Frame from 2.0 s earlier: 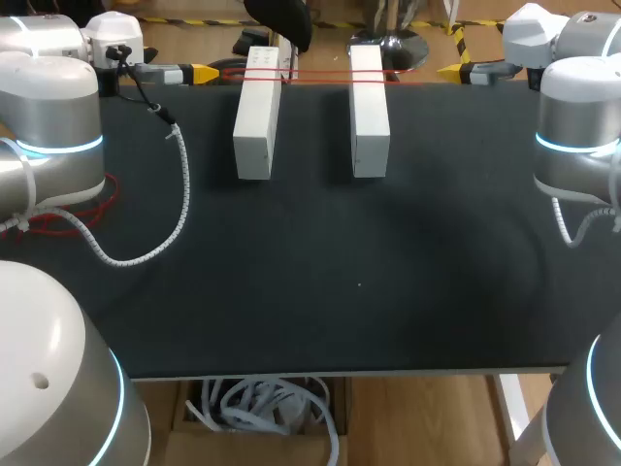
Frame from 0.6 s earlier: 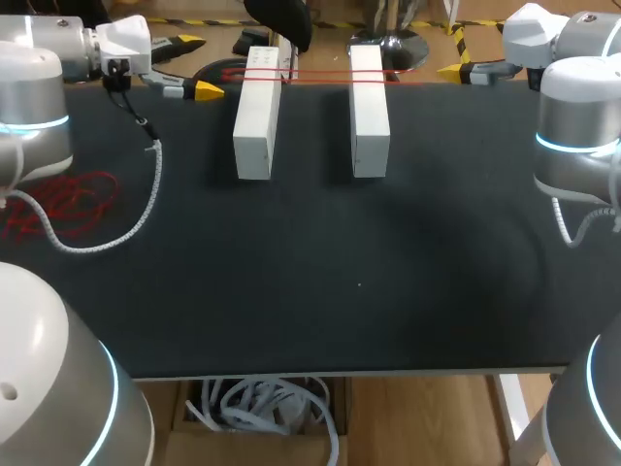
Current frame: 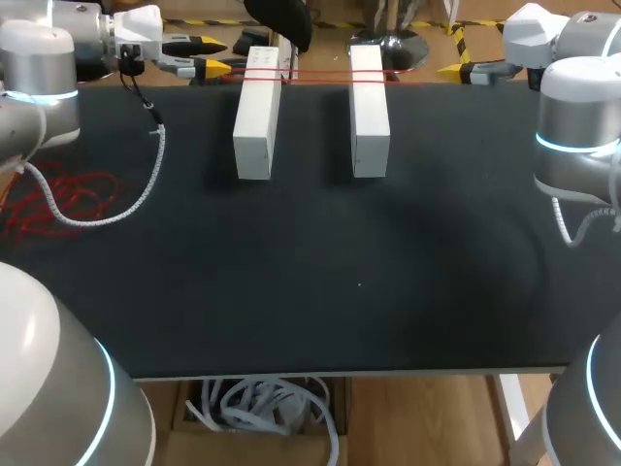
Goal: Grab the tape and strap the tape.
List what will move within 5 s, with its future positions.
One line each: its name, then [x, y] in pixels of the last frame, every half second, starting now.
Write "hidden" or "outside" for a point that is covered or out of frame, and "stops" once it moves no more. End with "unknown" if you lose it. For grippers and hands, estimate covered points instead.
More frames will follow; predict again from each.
robot's left gripper: [219, 55] [222, 58] [220, 66] [220, 70] [221, 74] [220, 76] [222, 74] [223, 73] [218, 58] [213, 51] [210, 45]

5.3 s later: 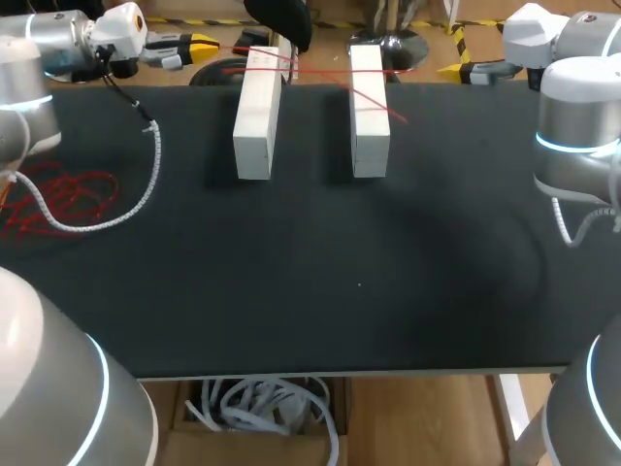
thin red wire tie: [316, 71] [327, 53] [344, 37] [356, 33] [359, 24] [361, 20] [365, 8] [373, 2] [383, 0] [402, 0] [439, 0]
robot's left gripper: [210, 45] [216, 38] [223, 35] [233, 38] [235, 40] [235, 40] [246, 28] [254, 17] [256, 7] outside outside

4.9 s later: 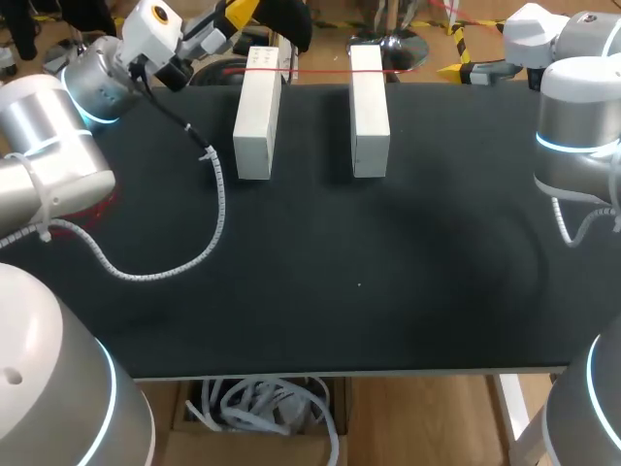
thin red wire tie: [427, 0] [444, 0] [447, 0] [450, 0] [453, 0] [445, 0] [448, 0] stops
robot's right gripper: [470, 50] [470, 50] [475, 56] [519, 87] [528, 114] [519, 132] [493, 149] [487, 164] [490, 162] [472, 160] [467, 150]

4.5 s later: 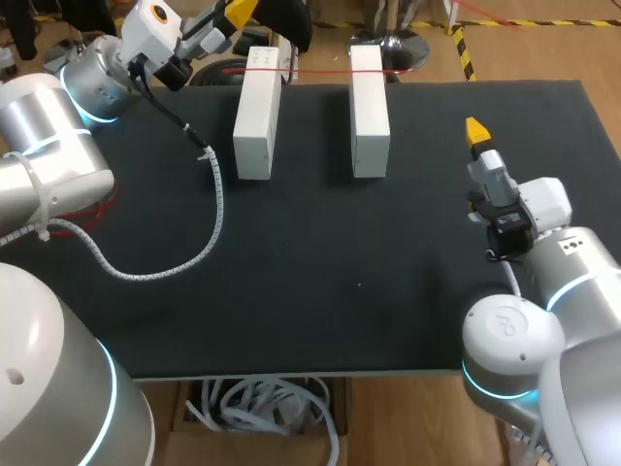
robot's right gripper: [470, 160] [468, 148] [471, 135] [463, 129] [454, 116] [459, 99] [459, 97] [462, 95] [452, 80] [446, 63] [428, 62]

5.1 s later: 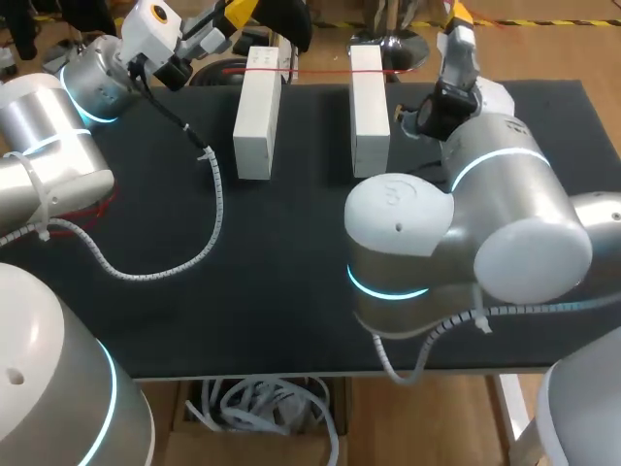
thin red wire tie: [443, 0] [443, 0] [443, 0] [443, 0] [443, 0] [443, 0] [445, 0] [451, 0] [460, 1] [485, 5] [509, 8]
robot's right gripper: [426, 59] [441, 50] [465, 28] [475, 14] [483, 3] outside stops

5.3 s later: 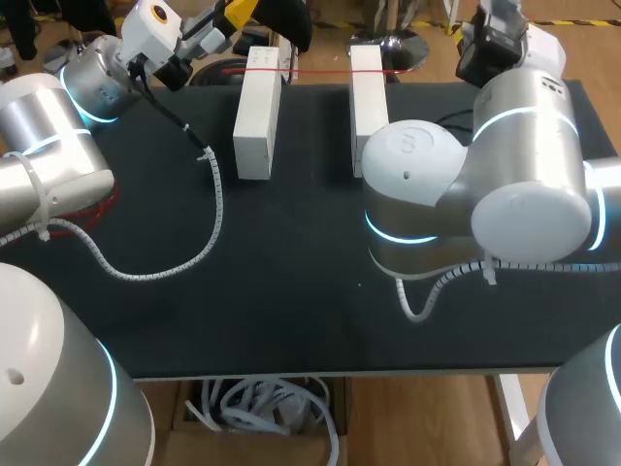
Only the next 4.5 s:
thin red wire tie: [524, 11] [526, 11] hidden hidden [291, 0] hidden hidden hidden hidden [342, 12]
robot's left gripper: outside outside outside outside [247, 2] outside outside outside outside outside

